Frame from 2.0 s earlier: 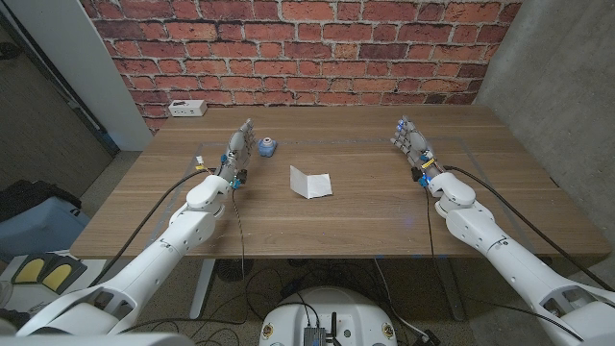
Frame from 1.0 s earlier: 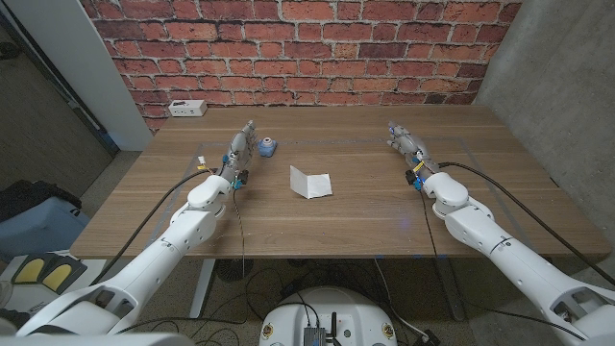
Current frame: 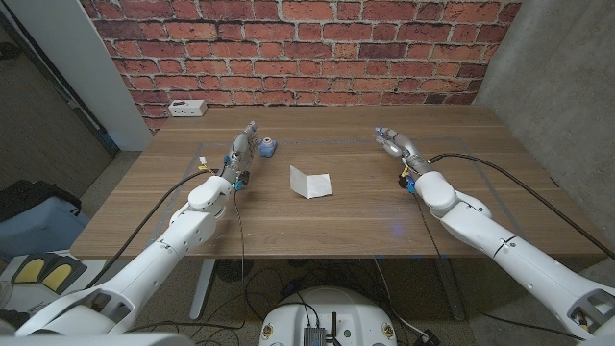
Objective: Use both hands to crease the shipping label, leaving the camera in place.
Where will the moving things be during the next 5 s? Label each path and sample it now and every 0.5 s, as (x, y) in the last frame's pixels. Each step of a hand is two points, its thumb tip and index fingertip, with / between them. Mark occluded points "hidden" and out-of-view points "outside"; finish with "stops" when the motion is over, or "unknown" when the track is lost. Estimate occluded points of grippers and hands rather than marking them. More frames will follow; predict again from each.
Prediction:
left hand: (251, 130)/(254, 122) (253, 131)/(256, 123) (255, 135)/(258, 126) (258, 139)/(260, 130) (260, 142)/(262, 134) (264, 145)/(264, 137) (266, 148)/(266, 139) (266, 151)/(268, 143) (269, 155)/(272, 149) (272, 159)/(277, 155) (274, 162)/(281, 159)
right hand: (378, 139)/(377, 130) (371, 142)/(372, 131) (367, 146)/(367, 134) (362, 150)/(361, 138) (357, 154)/(357, 143) (355, 161)/(352, 149) (351, 166)/(347, 154) (345, 172)/(342, 159) (339, 176)/(337, 163) (334, 180)/(332, 167) (331, 185)/(328, 172)

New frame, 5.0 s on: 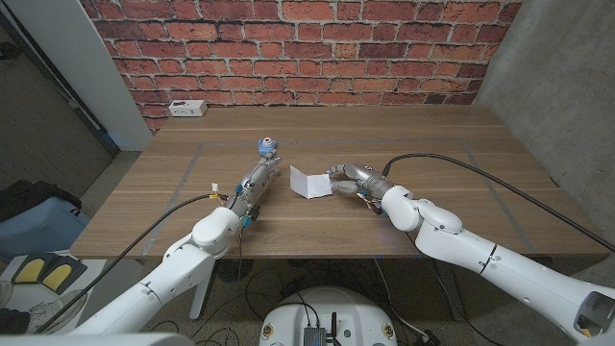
white paper shipping label: (310, 184) (310, 184) (310, 184) (310, 184) (310, 184) (311, 184) (313, 185) (318, 185) (321, 184) (327, 184) (329, 184)
left hand: (274, 162)/(281, 159) (274, 163)/(281, 159) (273, 163)/(280, 160) (273, 163)/(279, 159) (276, 163)/(282, 158) (279, 162)/(286, 157) (284, 160)/(291, 154) (292, 159)/(299, 153) (299, 158)/(307, 152) (308, 157)/(316, 151) (313, 157)/(322, 152)

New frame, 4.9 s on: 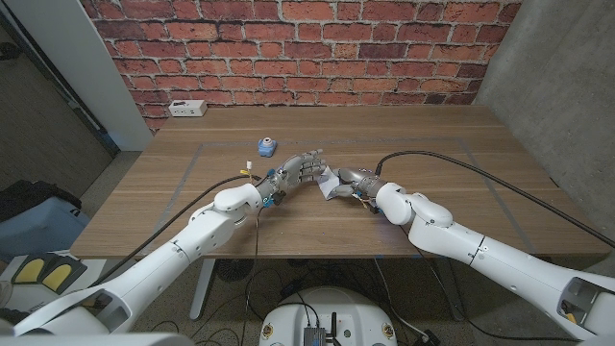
right hand: (331, 191)/(328, 177) (330, 191)/(328, 176) (345, 178)/(343, 162) (344, 179)/(341, 163) (343, 180)/(340, 164) (342, 181)/(338, 165) (339, 182)/(334, 168) (336, 184)/(330, 170) (332, 186)/(326, 173) stops

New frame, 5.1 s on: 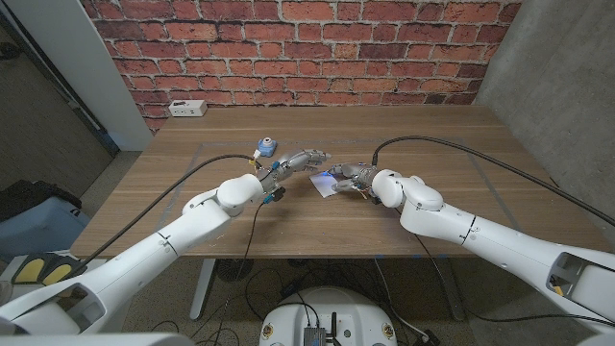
left hand: (322, 160)/(331, 156) (318, 158)/(324, 161) (318, 158)/(318, 166) (321, 162)/(316, 171) (322, 167)/(316, 176) (324, 170)/(316, 179) (326, 171)/(317, 179) (326, 170)/(319, 178) (332, 166)/(329, 175) (333, 170)/(326, 181) (334, 174)/(322, 184)

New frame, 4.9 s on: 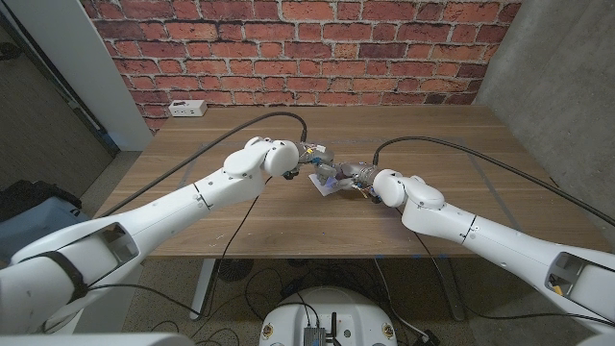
left hand: (334, 173)/(322, 184) (333, 176)/(320, 186) (334, 179)/(321, 188) (336, 179)/(325, 188) (338, 179)/(327, 188) (339, 179)/(328, 187) (340, 181)/(327, 189) (340, 182)/(327, 189) (340, 176)/(333, 184) (339, 170)/(337, 177) (336, 160)/(336, 162)

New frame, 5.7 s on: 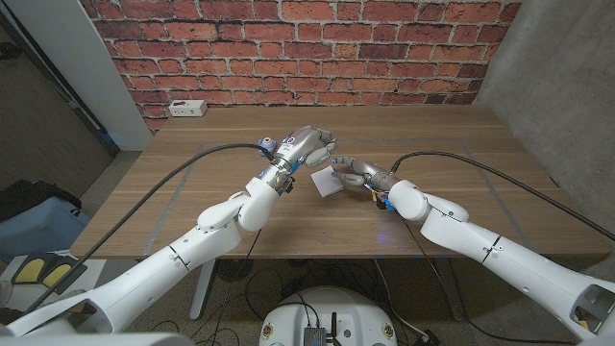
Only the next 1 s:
left hand: (332, 146)/(335, 140) (327, 133)/(332, 124) (315, 129)/(316, 111)
right hand: (332, 174)/(332, 160) (336, 164)/(336, 150) (342, 153)/(343, 140)

